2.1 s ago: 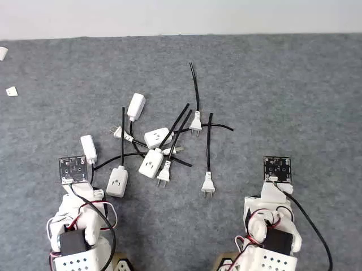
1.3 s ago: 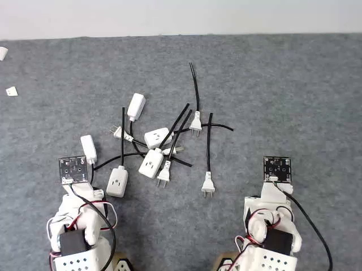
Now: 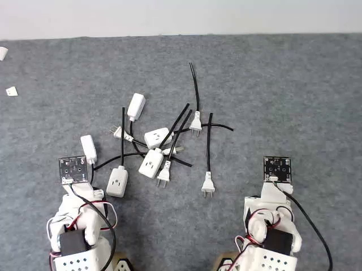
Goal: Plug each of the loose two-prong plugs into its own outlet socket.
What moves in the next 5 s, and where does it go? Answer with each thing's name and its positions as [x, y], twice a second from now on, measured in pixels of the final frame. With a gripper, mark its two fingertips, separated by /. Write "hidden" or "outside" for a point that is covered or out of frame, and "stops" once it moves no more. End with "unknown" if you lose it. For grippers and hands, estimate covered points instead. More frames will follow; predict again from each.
left gripper: [88, 191]/[93, 190] [93, 189]/[99, 188] [97, 187]/[104, 186] [85, 173]/[92, 172] [89, 166]/[96, 165] [92, 165]/[100, 165] [95, 168]/[108, 169] [104, 176]/[122, 179] [109, 180]/[130, 184] [108, 179]/[128, 183] [108, 178]/[127, 181]

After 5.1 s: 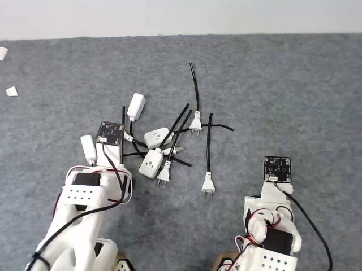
white outlet socket with straight cord: [118, 179] [109, 178] [101, 175] [118, 172] [141, 168] [134, 169] [119, 172] [114, 173] stops
white outlet socket with black cord: [152, 163] [152, 163] [152, 163] [156, 157] [162, 151] stops
left gripper: [109, 178]/[127, 181] [101, 176]/[118, 180] [92, 173]/[109, 178] [109, 171]/[126, 173] [133, 169]/[150, 167] [125, 171]/[143, 168] [110, 175]/[128, 171] [101, 169]/[119, 168] [100, 169]/[117, 171] [97, 171]/[117, 170] [91, 168]/[116, 163]
right gripper: [257, 199]/[264, 199] [257, 199]/[264, 199] [257, 199]/[264, 199] [259, 199]/[265, 199] [261, 200]/[267, 200] [261, 201]/[268, 201] [261, 203]/[268, 202] [261, 203]/[268, 202] [256, 189]/[263, 187] [239, 173]/[248, 171] [217, 162]/[228, 160]

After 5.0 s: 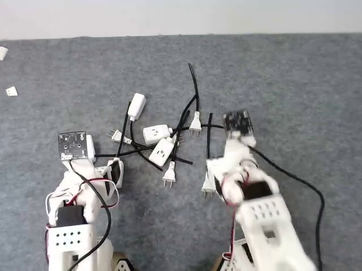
white outlet socket with straight cord: [114, 173] [114, 173] [114, 173] [114, 173] [114, 173] [114, 173] [115, 172] [118, 169] [128, 167] [164, 166] [196, 163]
white two-prong plug with straight cord: [208, 183] [208, 183] [208, 183] [208, 183] [208, 183] [212, 181] [218, 178] [220, 177] [225, 175] [236, 174] [249, 174]
left gripper: [91, 168]/[116, 163] [95, 171]/[118, 167] [98, 174]/[120, 172] [100, 176]/[120, 173] [100, 176]/[120, 173] [102, 174]/[121, 174] [106, 171]/[124, 173] [109, 168]/[127, 171] [119, 165]/[136, 169] [156, 163]/[173, 168] [188, 161]/[205, 164]
right gripper: [217, 162]/[228, 160] [211, 169]/[224, 167] [206, 176]/[220, 174] [203, 179]/[216, 177] [203, 180]/[214, 178] [208, 178]/[216, 177] [214, 174]/[222, 173] [217, 172]/[225, 172] [221, 171]/[229, 171] [233, 169]/[241, 171] [246, 170]/[254, 172]

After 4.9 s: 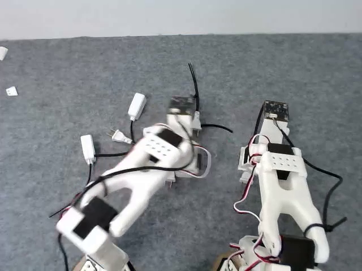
white outlet socket with straight cord: [189, 164] [205, 162] stops
white two-prong plug with straight cord: [247, 174] [249, 175] [248, 174] [232, 167] [191, 162] [184, 163] [190, 157] [192, 153] [201, 153] [209, 153] [214, 153]
left gripper: [180, 162]/[197, 165] [195, 160]/[214, 163] [196, 159]/[217, 164] [141, 161]/[159, 167] [143, 158]/[157, 167] [143, 159]/[156, 168] [142, 159]/[155, 170] [143, 162]/[156, 172] [141, 162]/[155, 171] [138, 161]/[154, 169] [137, 160]/[153, 167]
right gripper: [244, 169]/[252, 171] [247, 170]/[254, 172] [245, 169]/[253, 171] [227, 163]/[235, 162] [186, 160]/[193, 156] [178, 162]/[185, 157] [185, 155]/[192, 151] [187, 152]/[194, 147] [196, 151]/[203, 148] [204, 150]/[213, 148] [210, 150]/[218, 149]

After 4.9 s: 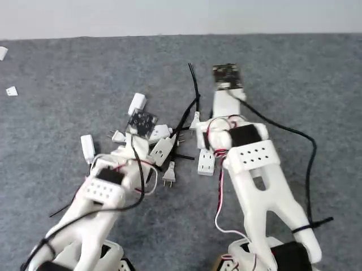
white two-prong plug with straight cord: [215, 152] [209, 156] [209, 154] [210, 156] stops
right gripper: [212, 149]/[220, 148] [205, 153]/[213, 150] [206, 151]/[215, 150] [207, 154]/[215, 152] stops

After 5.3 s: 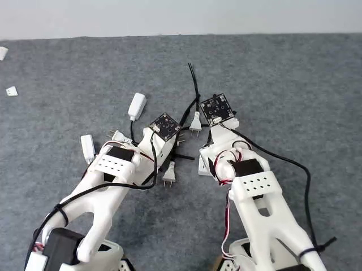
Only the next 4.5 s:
white two-prong plug with straight cord: [209, 158] [210, 160] [214, 163] [214, 162] [209, 159] [210, 159] [209, 156] [207, 153] [203, 152] [202, 155]
right gripper: [207, 156]/[215, 152] [207, 158]/[215, 154] [212, 161]/[220, 157] [212, 160]/[219, 157] [207, 157]/[215, 153] [207, 157]/[215, 153] [207, 155]/[214, 150] [204, 152]/[212, 147] [197, 153]/[207, 147] [192, 158]/[206, 151]

